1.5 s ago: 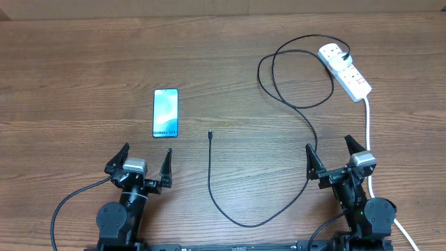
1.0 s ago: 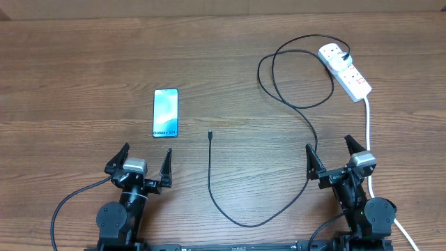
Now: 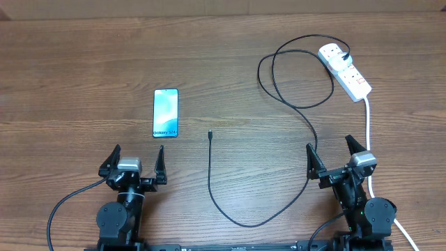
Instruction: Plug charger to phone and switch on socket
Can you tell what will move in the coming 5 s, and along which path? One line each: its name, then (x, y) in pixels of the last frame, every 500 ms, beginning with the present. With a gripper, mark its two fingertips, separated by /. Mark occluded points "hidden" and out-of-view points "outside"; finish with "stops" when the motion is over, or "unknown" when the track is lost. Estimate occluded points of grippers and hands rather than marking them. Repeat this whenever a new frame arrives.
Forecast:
robot's left gripper: (120, 147)/(158, 147) (119, 146)/(157, 146) (118, 145)/(156, 145) (116, 144)/(155, 144) (114, 140)/(154, 141) (118, 108)/(159, 112) (135, 76)/(171, 78) (146, 88)/(178, 85) (154, 102)/(185, 100) (150, 105)/(181, 104) (151, 110)/(181, 110)
robot's right gripper: (311, 145)/(346, 136) (311, 145)/(346, 136) (311, 145)/(346, 136) (310, 146)/(345, 138) (316, 141)/(353, 132) (320, 121)/(357, 115) (311, 103)/(344, 104) (298, 94)/(327, 95) (295, 96)/(322, 99) stops

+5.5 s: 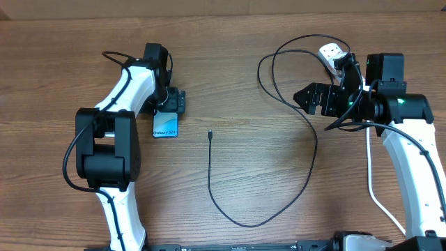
robot's left gripper: (153, 111)/(181, 111) (157, 110)/(178, 109) (158, 112)/(179, 110) (161, 104)/(181, 99) (161, 102)/(179, 96) (161, 104)/(179, 97) (159, 110)/(178, 103) (155, 113)/(180, 104) (155, 116)/(179, 109) (157, 116)/(177, 110) (160, 107)/(179, 100)

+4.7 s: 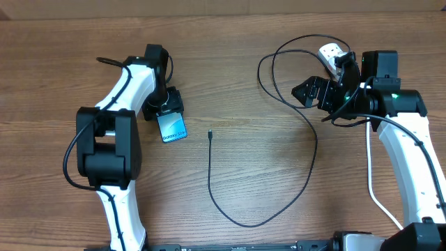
Galaxy smartphone with blue screen: (170, 119) (175, 106) (184, 105) (194, 93) (201, 83) (201, 83) (203, 86) (207, 88) (210, 83) (224, 72) (233, 61)
robot's left gripper: (159, 119)/(178, 113) (165, 104)/(183, 97) (175, 104)/(192, 95) (186, 97)/(195, 80) (198, 88)/(201, 66) (198, 88)/(201, 67) (200, 92)/(205, 71) (204, 95)/(211, 75) (204, 94)/(211, 73) (204, 93)/(213, 68) (207, 70)/(216, 51)
robot's right gripper: (295, 92)/(321, 101) (295, 91)/(321, 100) (286, 92)/(313, 100) (285, 90)/(311, 99) (285, 84)/(310, 96) (225, 87)/(250, 88) (201, 89)/(222, 90) (205, 88)/(211, 89) (212, 88)/(212, 88) (221, 81)/(221, 81) (236, 60)/(236, 60)

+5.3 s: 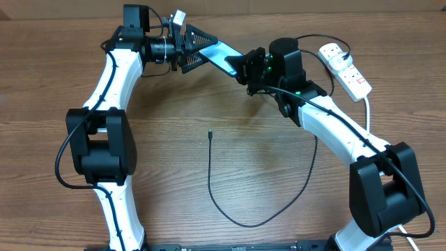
Galaxy smartphone with blue screen: (223, 59) (212, 60) (212, 60) (212, 55) (211, 51) (210, 55) (210, 61) (198, 64) (181, 66) (172, 61) (162, 57)
robot's left gripper: (209, 57)/(215, 41) (213, 58)/(215, 39) (212, 54)/(214, 44) (213, 48)/(213, 48) (212, 42)/(212, 42) (209, 43)/(209, 43) (212, 50)/(212, 50) (210, 59)/(210, 59) (177, 54)/(177, 54) (155, 46)/(155, 46) (155, 46)/(155, 46)
robot's right gripper: (227, 61)/(227, 61) (216, 63)/(216, 63) (213, 62)/(213, 62) (213, 59)/(213, 59) (214, 51)/(219, 66) (238, 43)/(253, 59) (241, 61)/(258, 68) (242, 76)/(258, 81) (234, 104)/(243, 107) (225, 123)/(233, 125) (209, 136)/(218, 135)

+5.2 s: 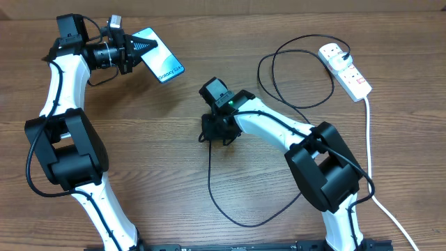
black charger cable: (284, 124) (286, 122) (288, 118) (291, 118) (291, 118) (293, 119) (293, 119) (293, 119) (290, 118) (287, 116) (284, 115)
robot's right gripper: (207, 136)/(215, 135) (211, 135)/(211, 135) (229, 114)/(229, 114) (239, 114)/(240, 114) (237, 122)/(243, 120) (242, 125)/(253, 124) (244, 114)/(260, 115) (243, 126)/(256, 128) (246, 126)/(248, 126) (225, 115)/(225, 115) (206, 114)/(206, 114)

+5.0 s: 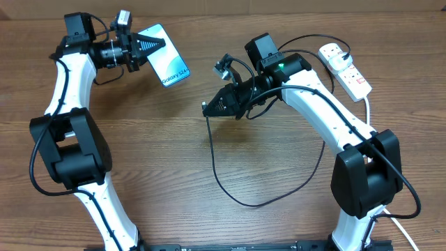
Galaxy smartphone with blue screen: (164, 55) (183, 60) (187, 63) (192, 64) stops
robot's left gripper: (165, 44)/(165, 44) (184, 48)/(184, 48) (189, 51)/(189, 51) (195, 52)/(195, 52) stops
robot's right gripper: (206, 114)/(206, 114) (199, 115)/(199, 115) (205, 110)/(205, 110) (205, 107)/(205, 107) stops

